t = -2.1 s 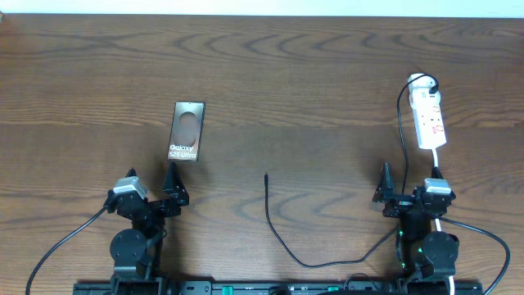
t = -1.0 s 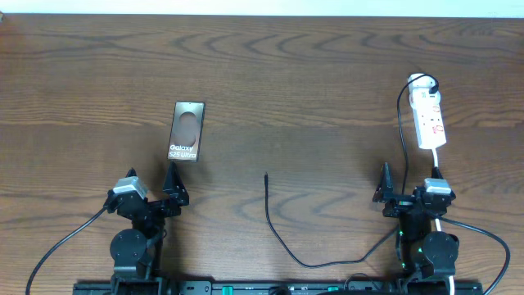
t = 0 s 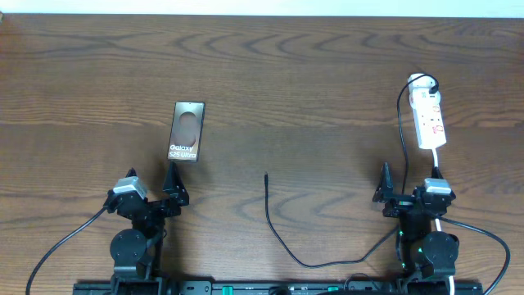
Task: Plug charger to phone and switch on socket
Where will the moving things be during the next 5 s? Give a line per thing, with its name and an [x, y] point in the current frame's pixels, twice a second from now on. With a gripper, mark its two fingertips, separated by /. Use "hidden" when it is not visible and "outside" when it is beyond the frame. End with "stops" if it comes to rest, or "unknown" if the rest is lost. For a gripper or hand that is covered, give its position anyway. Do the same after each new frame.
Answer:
robot's left gripper: [132, 172]/[170, 166] [132, 172]/[170, 166] [132, 172]/[170, 166] [132, 172]/[170, 166] [132, 172]/[170, 166] [132, 172]/[170, 166] [133, 172]/[171, 166] [116, 141]/[162, 137] [129, 84]/[173, 81] [152, 107]/[177, 105] [144, 105]/[186, 104]

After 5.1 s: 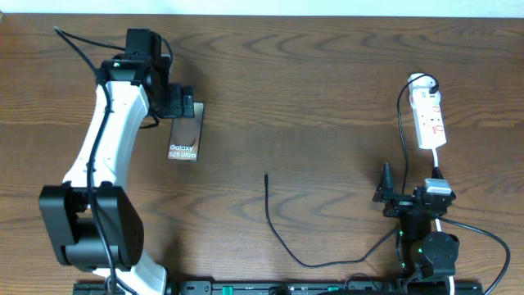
robot's left gripper: [145, 108]/[186, 107] [153, 127]/[191, 126] [159, 126]/[197, 126] [160, 123]/[197, 123] [161, 130]/[198, 130] [170, 130]/[206, 132] [172, 126]/[208, 128] [167, 130]/[203, 131] [167, 130]/[203, 131] [167, 131]/[203, 133] [167, 133]/[202, 135]

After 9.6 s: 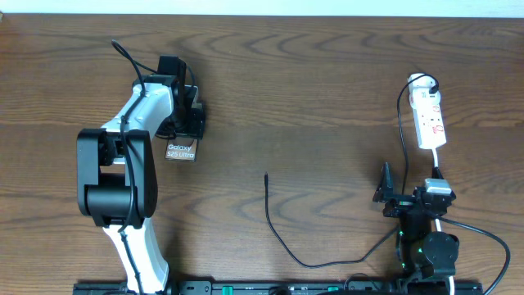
Galaxy smartphone: [184, 131] [184, 131] [185, 131] [183, 120] [197, 121] [212, 100] [219, 86] [217, 84] [215, 86] [209, 91] [202, 111]
robot's left gripper: [172, 132]/[197, 135] [172, 132]/[197, 135] [172, 132]/[198, 135] [170, 120]/[196, 123] [188, 124]/[213, 120] [225, 98]/[238, 79] [219, 99]/[220, 67] [221, 99]/[218, 65] [220, 99]/[219, 65] [217, 98]/[217, 66] [198, 127]/[205, 98]

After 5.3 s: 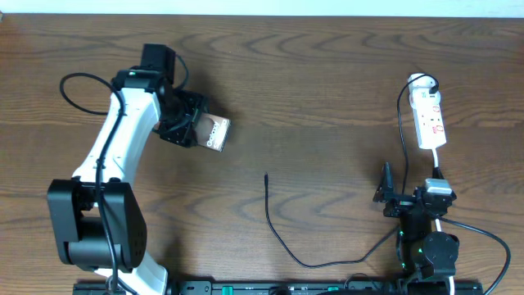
Galaxy smartphone: [198, 128] [195, 128] [195, 128] [199, 129] [210, 131] [221, 132] [223, 132] stops
robot's left gripper: [193, 139]/[204, 112] [188, 139]/[200, 113] [188, 140]/[199, 113] [198, 141]/[205, 114] [207, 143]/[214, 116] [223, 145]/[228, 117] [225, 145]/[229, 117] stops
robot's right gripper: [388, 165]/[433, 169] [376, 164]/[415, 165] [335, 95]/[361, 96] [275, 90]/[281, 105] [235, 118]/[244, 129] [226, 125]/[236, 133] [228, 127]/[234, 131] [227, 132]/[232, 135] [229, 135]/[231, 137] stops

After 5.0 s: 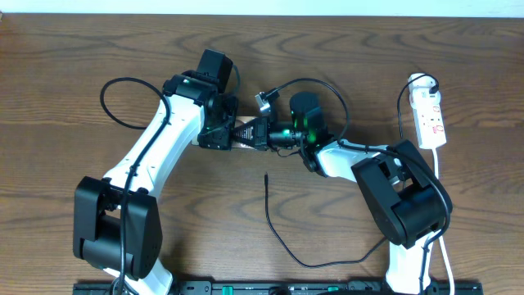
Galaxy smartphone: [225, 131] [225, 131] [231, 129] [244, 115] [255, 98] [248, 86] [240, 75] [236, 76] stops
robot's left gripper: [228, 144]/[233, 116] [228, 144]/[233, 116] [226, 148]/[236, 114] [225, 126]/[241, 93] [225, 98]/[243, 69] [215, 82]/[229, 53] [222, 72]/[232, 44] [222, 69]/[233, 43] [221, 66]/[231, 46] stops
robot's right gripper: [230, 136]/[230, 136] [230, 136]/[230, 136] [233, 134]/[234, 134] [254, 117]/[254, 117] [257, 98]/[257, 99] [252, 81]/[252, 82] [244, 78]/[244, 78] [239, 80]/[239, 80] [234, 81]/[234, 82] [236, 78]/[236, 78] [232, 80]/[232, 80]

